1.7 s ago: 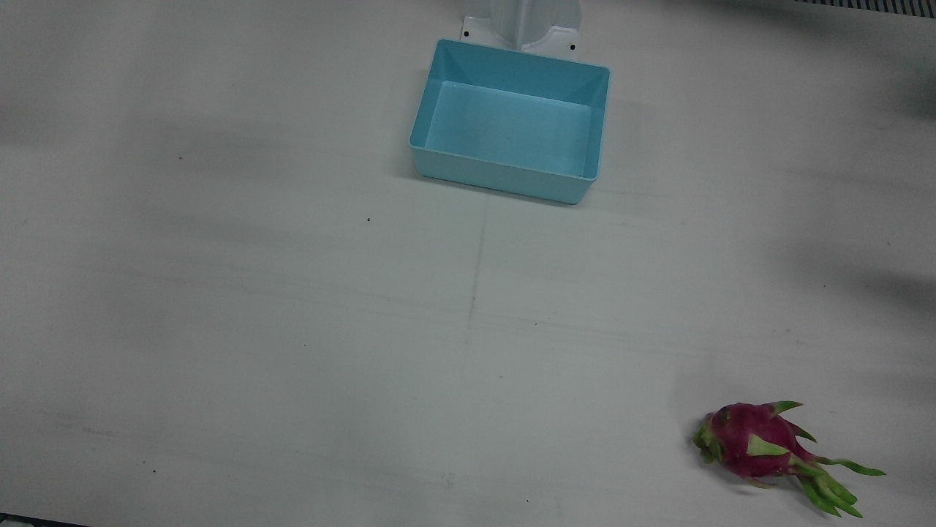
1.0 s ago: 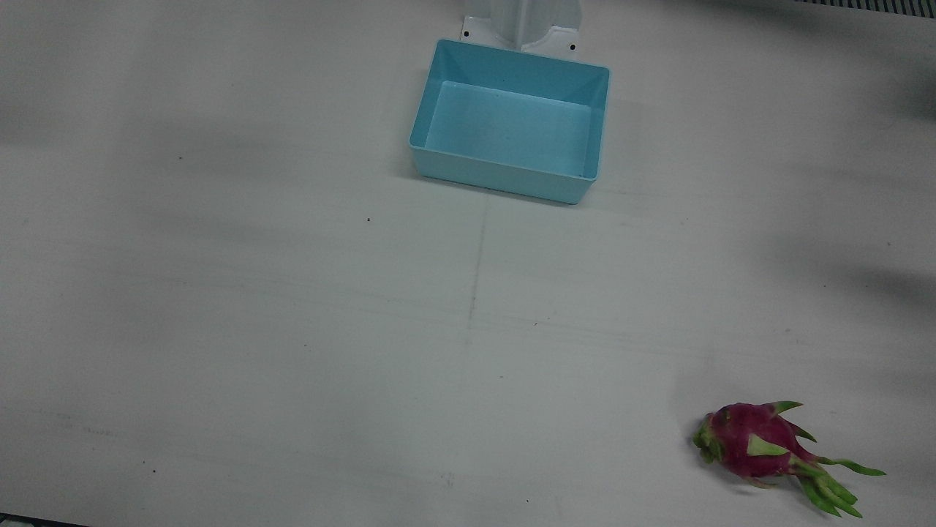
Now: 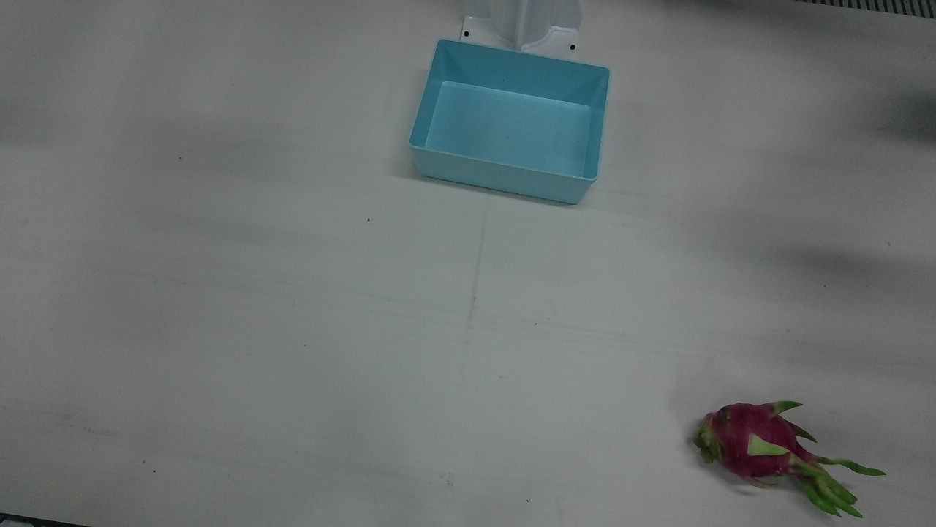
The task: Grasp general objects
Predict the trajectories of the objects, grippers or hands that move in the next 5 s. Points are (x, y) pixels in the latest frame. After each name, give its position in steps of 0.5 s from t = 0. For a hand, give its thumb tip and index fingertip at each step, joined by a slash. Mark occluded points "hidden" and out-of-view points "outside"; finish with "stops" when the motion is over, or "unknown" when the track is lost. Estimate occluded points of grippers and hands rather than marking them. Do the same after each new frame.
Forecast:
five-fingered robot hand: outside outside (872, 307)/(922, 460) (825, 320)/(875, 484) (779, 333)/(827, 507) (756, 347)/(797, 520) (748, 363)/(781, 524) (740, 372)/(767, 524) (733, 371)/(757, 515) (738, 379)/(757, 512) (747, 393)/(763, 512)

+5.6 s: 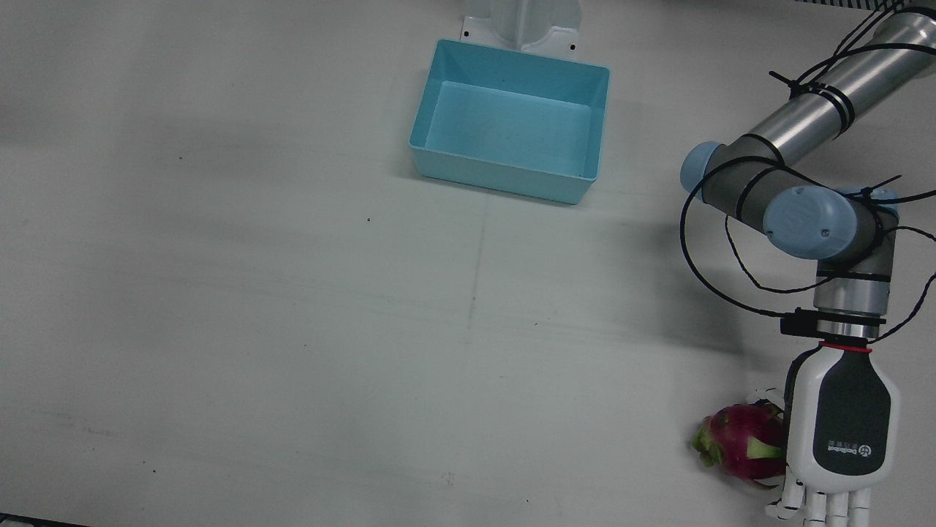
pink dragon fruit: (765, 449) (763, 455) (761, 460) (759, 461) (762, 450) (768, 414) (680, 343) (591, 264) (503, 175) (451, 116) (451, 97)
five-fingered robot hand: (759, 410)/(771, 511) (757, 415)/(775, 507) (755, 421)/(779, 503) (755, 419)/(782, 501) (760, 401)/(786, 491) (763, 358)/(783, 457) (691, 289)/(688, 392) (610, 222)/(591, 312) (516, 156)/(491, 209) (460, 112)/(429, 148) (456, 97)/(420, 141)

